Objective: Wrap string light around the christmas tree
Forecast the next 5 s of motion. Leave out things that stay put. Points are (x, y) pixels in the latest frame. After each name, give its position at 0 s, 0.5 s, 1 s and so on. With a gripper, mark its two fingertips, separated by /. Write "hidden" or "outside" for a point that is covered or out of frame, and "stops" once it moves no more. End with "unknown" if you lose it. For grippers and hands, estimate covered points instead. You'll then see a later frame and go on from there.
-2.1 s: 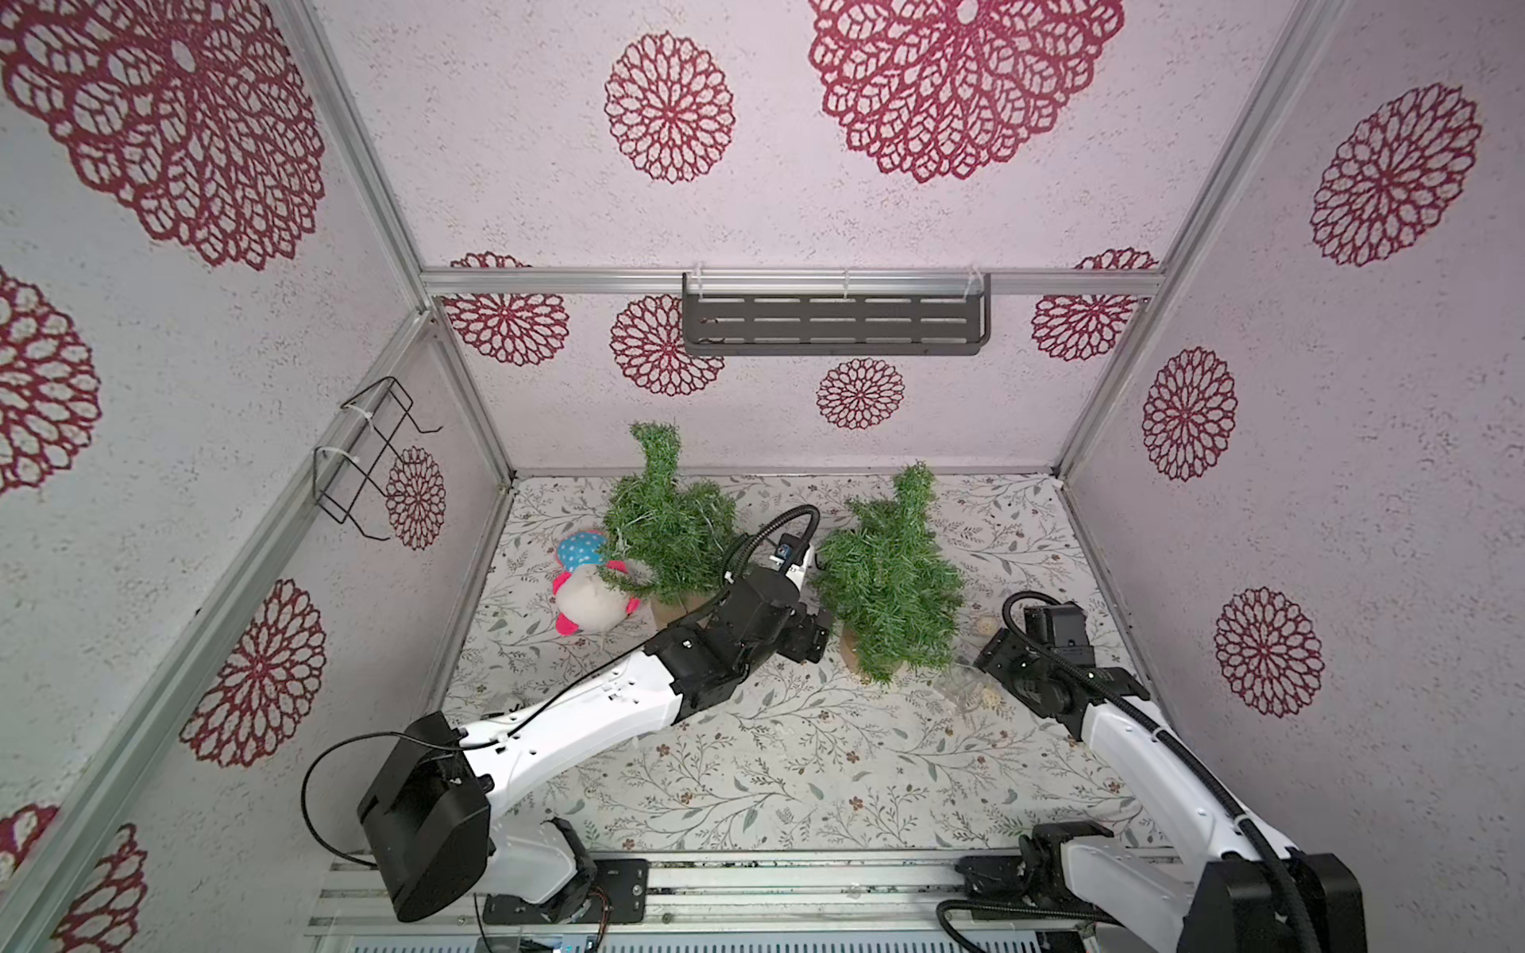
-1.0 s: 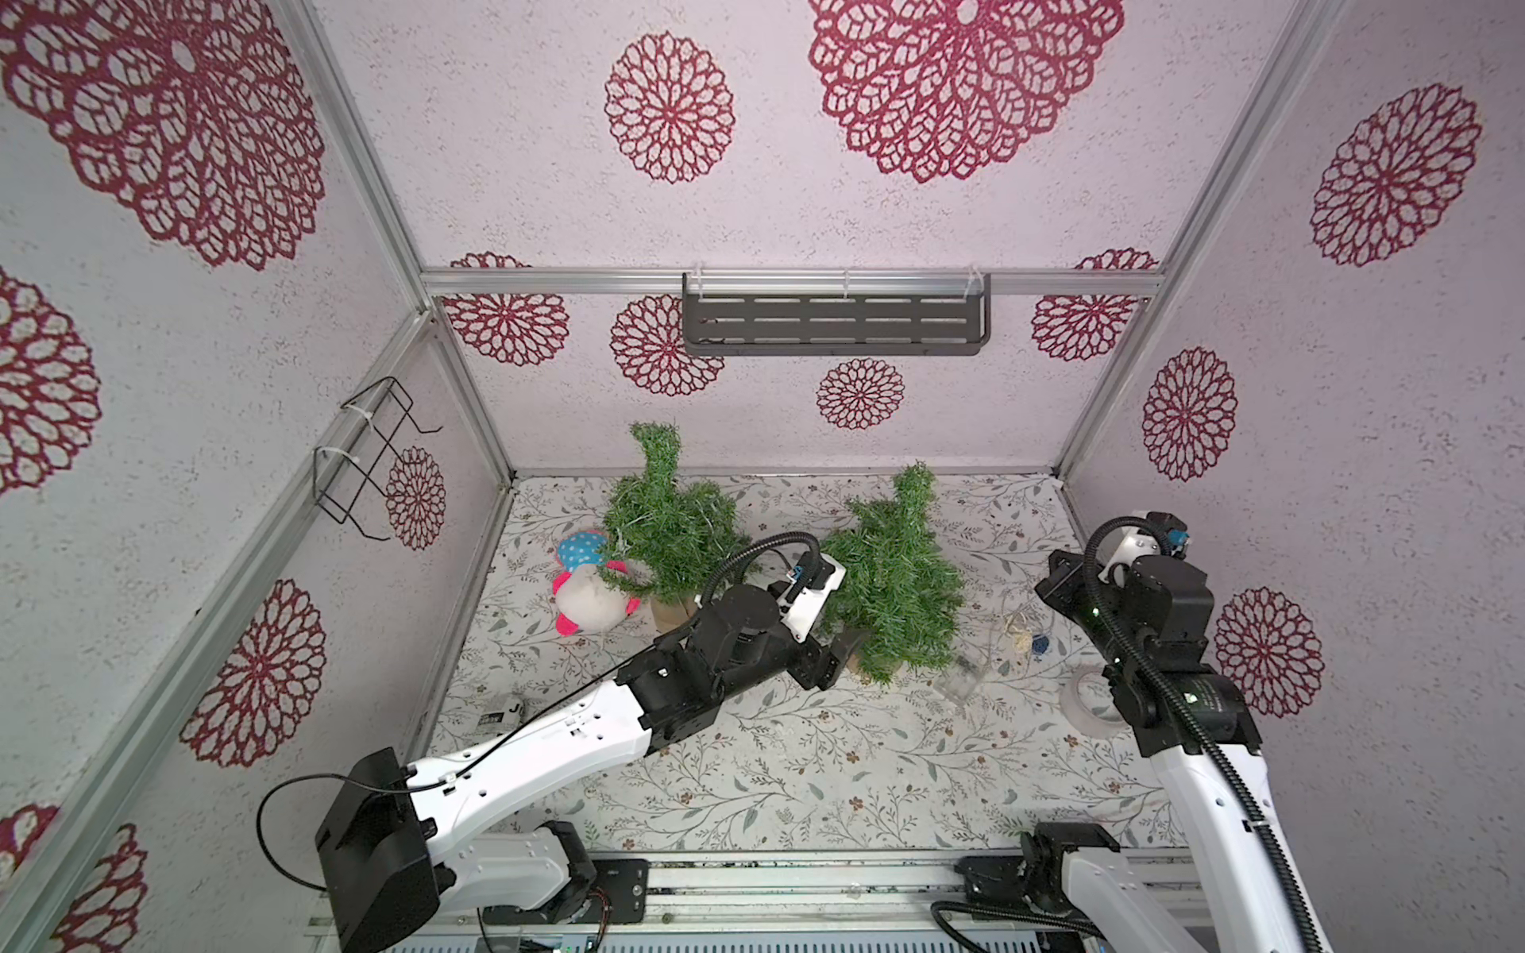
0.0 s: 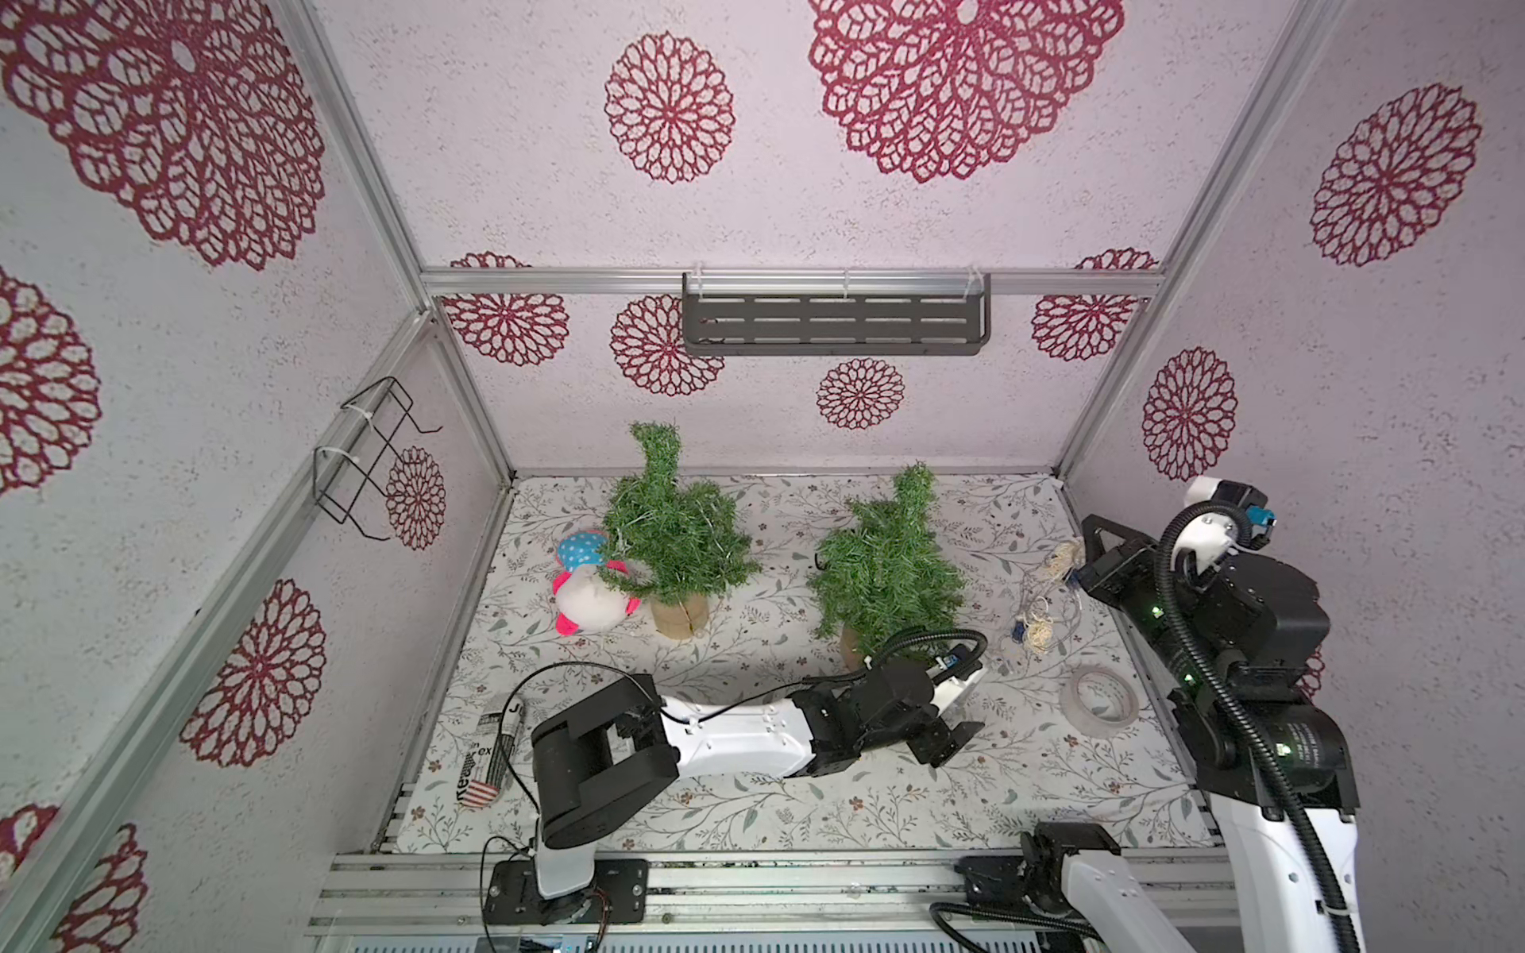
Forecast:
string light with blue and cream balls: (1034, 619) (1060, 591) (1069, 584) (1072, 588) (1056, 624) (999, 649) (965, 681) (960, 689) (959, 695) (957, 704) (945, 725)
robot's left gripper: (946, 681)/(979, 725) (962, 673)/(991, 713) (989, 636)/(1018, 669) (993, 652)/(997, 657) (988, 673)/(989, 675) (922, 712)/(923, 714) (907, 720)/(908, 722) (917, 722)/(918, 724) (920, 724)/(921, 725) (929, 753)/(930, 755) (907, 732)/(908, 734)
robot's right gripper: (1086, 519)/(1088, 521) (1121, 454)/(1123, 455) (1124, 437)/(1126, 439) (1134, 446)/(1136, 447) (1121, 474)/(1123, 475) (1075, 571)/(1077, 573) (1014, 638)/(1043, 665) (1003, 658)/(1032, 681) (952, 697)/(982, 716) (961, 652)/(984, 676) (986, 644)/(1011, 668)

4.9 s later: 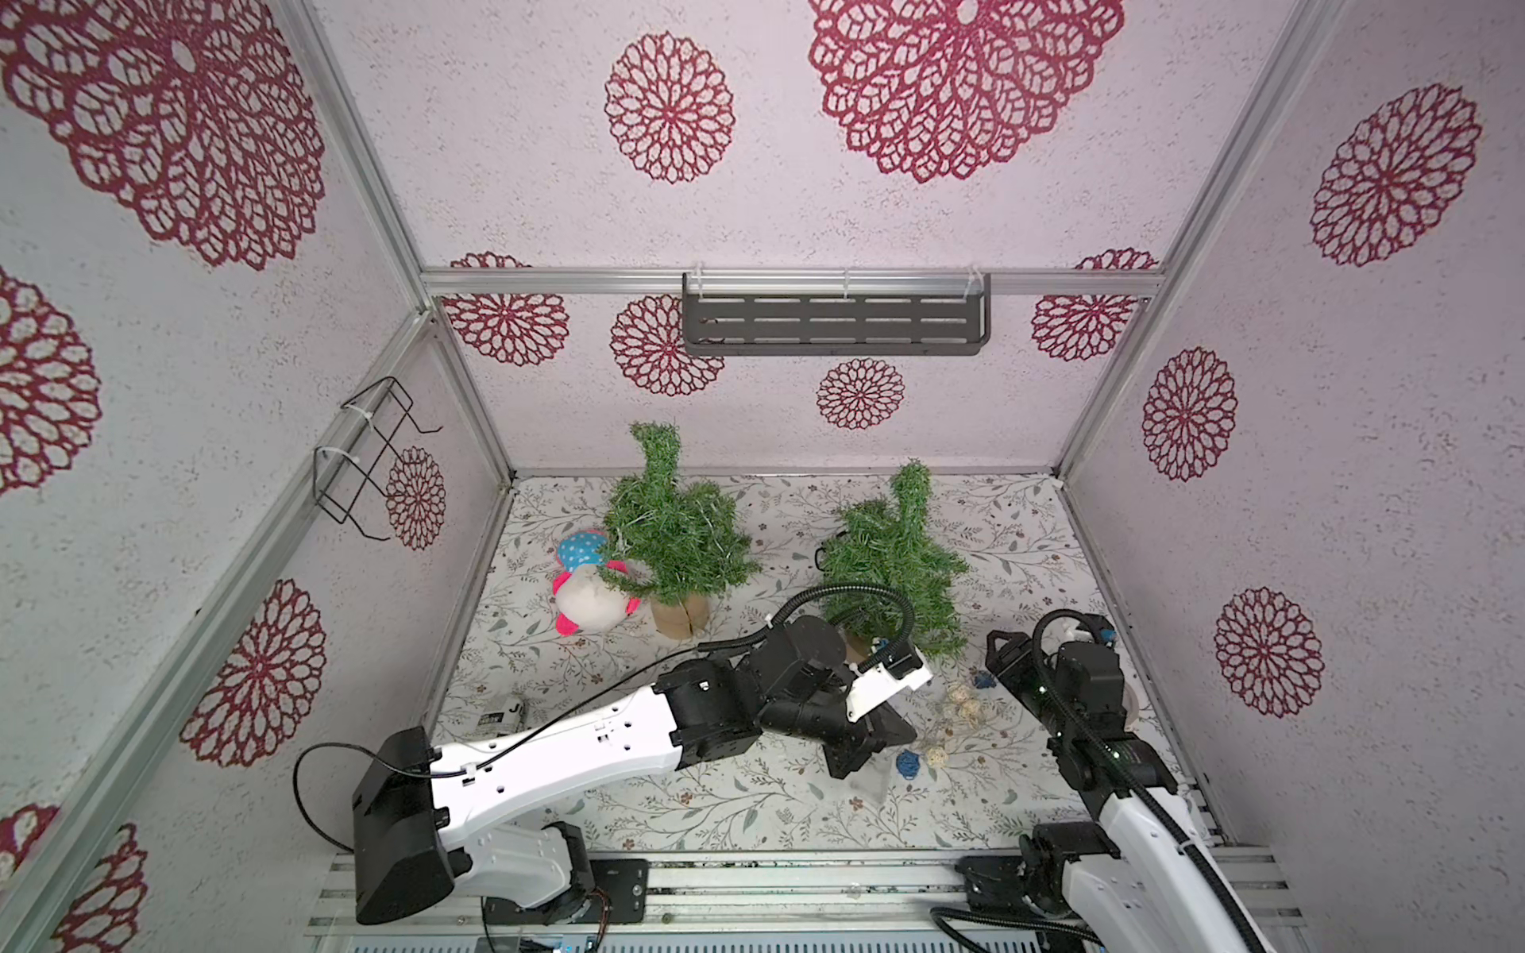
string light with blue and cream balls: (948, 724) (920, 729) (920, 714) (915, 711) (922, 704) (931, 707) (927, 717) (927, 720) (922, 712) (895, 717) (880, 721)
robot's left gripper: (912, 737)/(913, 739) (901, 709)/(902, 711) (898, 689)/(899, 691) (839, 690)/(840, 692) (830, 713)/(832, 714) (823, 728)/(825, 729) (841, 711)/(842, 712) (846, 714)/(847, 715) (837, 699)/(839, 700) (838, 683)/(840, 684) (853, 681)/(854, 683)
robot's right gripper: (990, 636)/(1014, 660) (963, 687)/(982, 713) (936, 702)/(944, 714) (993, 633)/(993, 635) (1023, 630)/(1025, 632) (1050, 599)/(1052, 601) (1002, 642)/(1004, 644) (994, 642)/(996, 643) (987, 623)/(1007, 643) (935, 672)/(959, 695) (913, 694)/(935, 724)

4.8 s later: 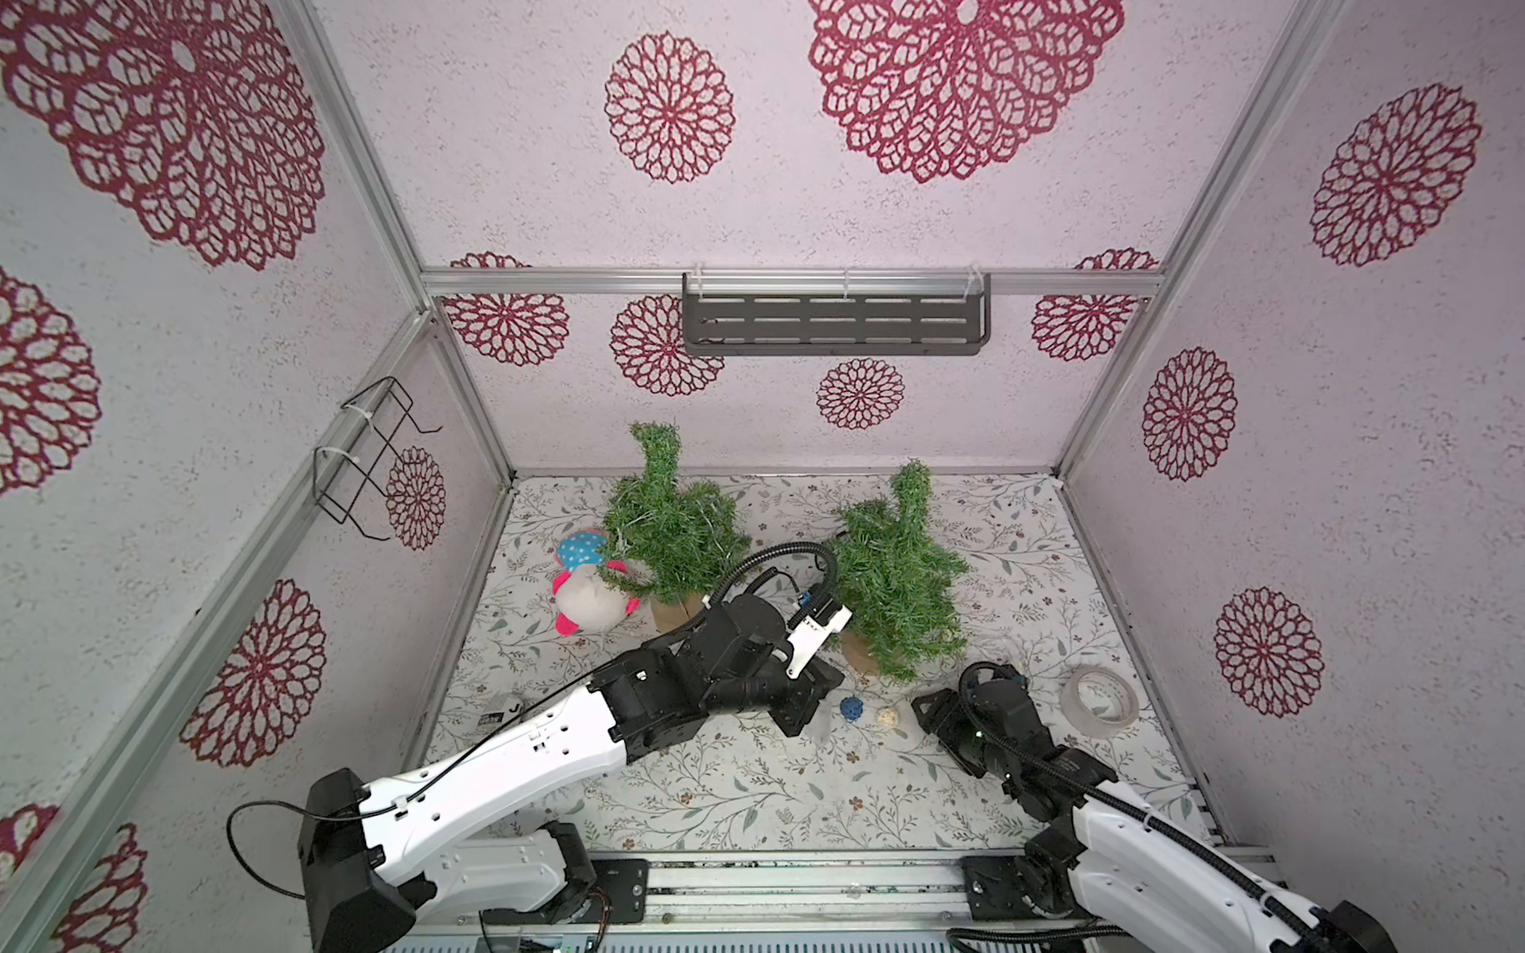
string light with blue and cream balls: (882, 715) (877, 731) (867, 743) (870, 734) (870, 724) (872, 714) (878, 707) stops
robot's left gripper: (840, 679)/(841, 681) (863, 684)/(864, 686) (852, 694)/(853, 696) (817, 710)/(818, 711) (814, 689)/(816, 691) (794, 677)/(795, 678) (802, 709)/(804, 710) (776, 706)/(807, 731) (763, 684)/(810, 722) (763, 680)/(807, 718) (821, 666)/(849, 695)
robot's right gripper: (915, 703)/(939, 730) (910, 669)/(925, 700) (916, 674)/(922, 687) (888, 692)/(912, 704) (837, 745)/(860, 728) (839, 714)/(842, 712) (876, 678)/(878, 676) (899, 660)/(902, 658) (898, 643)/(901, 641) stops

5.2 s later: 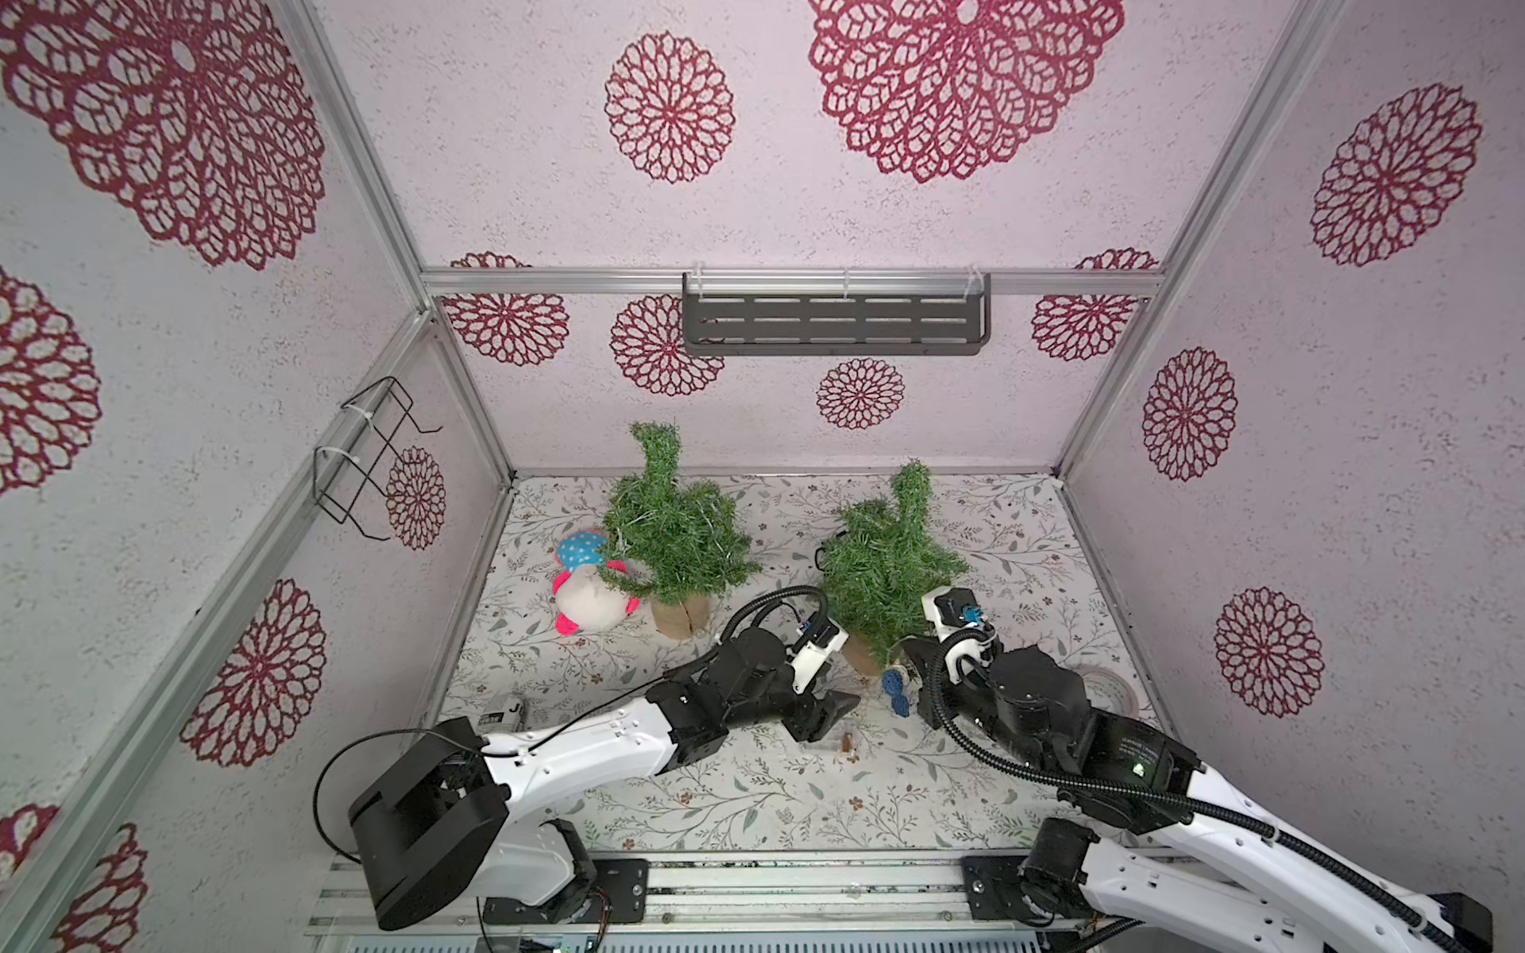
string light with blue and cream balls: (886, 703) (886, 705) (886, 703) (881, 703) (868, 701) (846, 695) (824, 690) (820, 692) (820, 698) (897, 648) (937, 555)
robot's left gripper: (828, 670)/(855, 702) (822, 680)/(854, 718) (857, 682)/(880, 713) (869, 696)/(871, 700) (797, 662)/(799, 664) (770, 615)/(772, 617) (772, 620)/(773, 622) (775, 623)/(776, 625) (751, 646)/(753, 647) (761, 655)/(762, 657) (769, 555)/(770, 557)
robot's right gripper: (902, 641)/(904, 639) (900, 645)/(902, 643) (898, 640)/(900, 639) (902, 638)/(904, 637) (857, 682)/(880, 664) (902, 685)/(930, 679) (909, 695)/(924, 725) (905, 682)/(907, 707) (943, 671)/(943, 673) (1068, 596)/(1070, 597) (1125, 348)/(1129, 349)

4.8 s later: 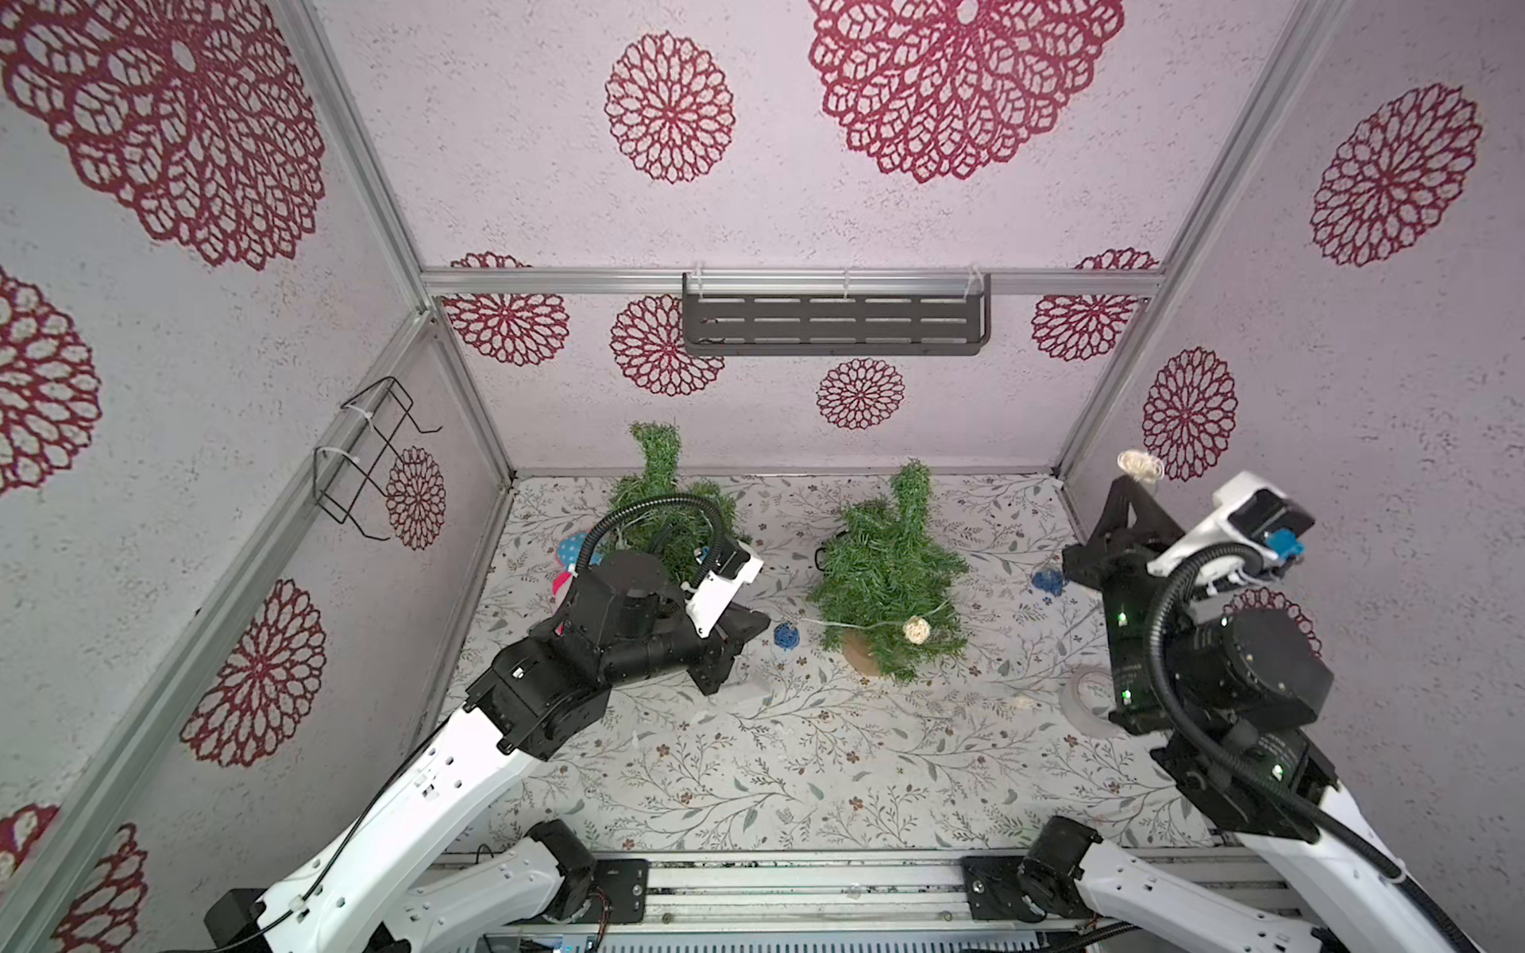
string light with blue and cream balls: (941, 619) (932, 482) (924, 469) (924, 496) (941, 520) (951, 552) (935, 585) (927, 609) stops
robot's left gripper: (766, 620)/(767, 622) (768, 482)/(770, 483) (778, 440)/(779, 440) (780, 537)/(781, 537) (806, 595)/(807, 595) (839, 598)/(841, 598) (831, 605)/(846, 608) (825, 655)/(856, 674) (913, 655)/(952, 693) (941, 633)/(978, 667) (967, 639)/(973, 645)
robot's right gripper: (1104, 476)/(1107, 477) (1118, 290)/(1121, 291) (1074, 312)/(1076, 313) (1026, 421)/(1028, 422) (1061, 419)/(1063, 420) (1039, 557)/(1041, 558) (979, 637)/(981, 637) (951, 640)/(953, 641) stops

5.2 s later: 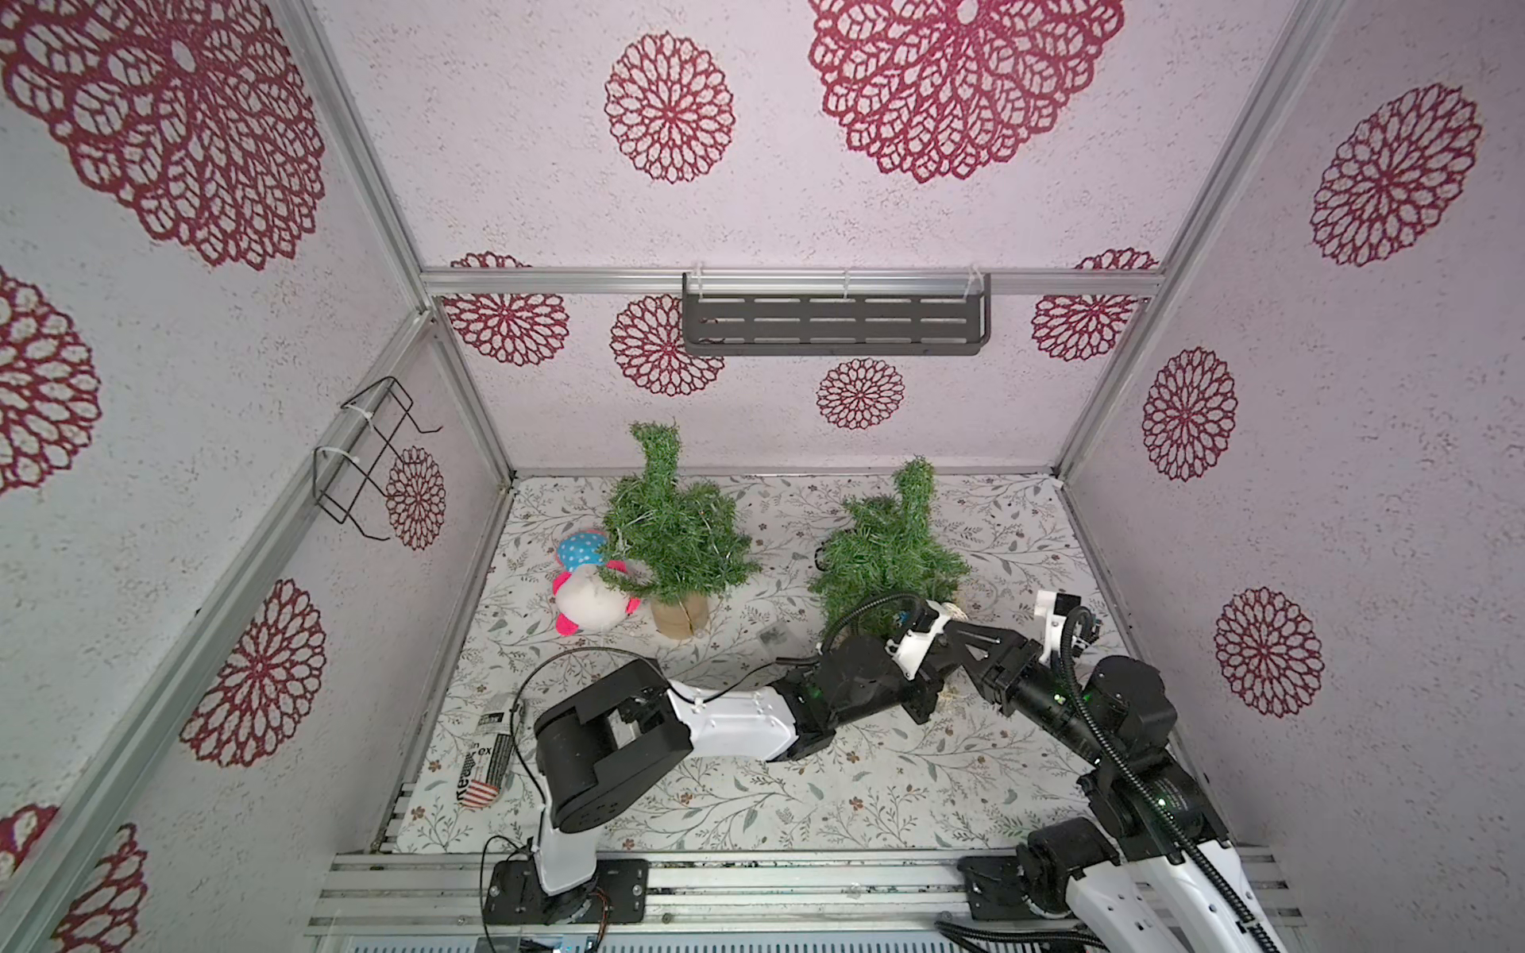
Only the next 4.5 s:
string light with blue and cream balls: (924, 622) (915, 643) (896, 657) (865, 667) (848, 653) (846, 653) (846, 649) (840, 640) (837, 632) (835, 623)
robot's left gripper: (961, 658)/(963, 659) (951, 689)/(952, 690) (929, 711)/(930, 712) (840, 691)/(841, 692) (795, 669)/(796, 670) (808, 669)/(810, 670) (804, 670)/(815, 676) (746, 705)/(787, 728) (794, 663)/(828, 686) (812, 661)/(814, 662)
robot's right gripper: (943, 625)/(946, 637) (966, 618)/(995, 640) (957, 680)/(986, 706) (959, 653)/(988, 669) (910, 648)/(933, 650) (812, 644)/(833, 651) (795, 624)/(798, 628) (798, 598)/(798, 599) (795, 587)/(796, 588) (797, 583)/(798, 584)

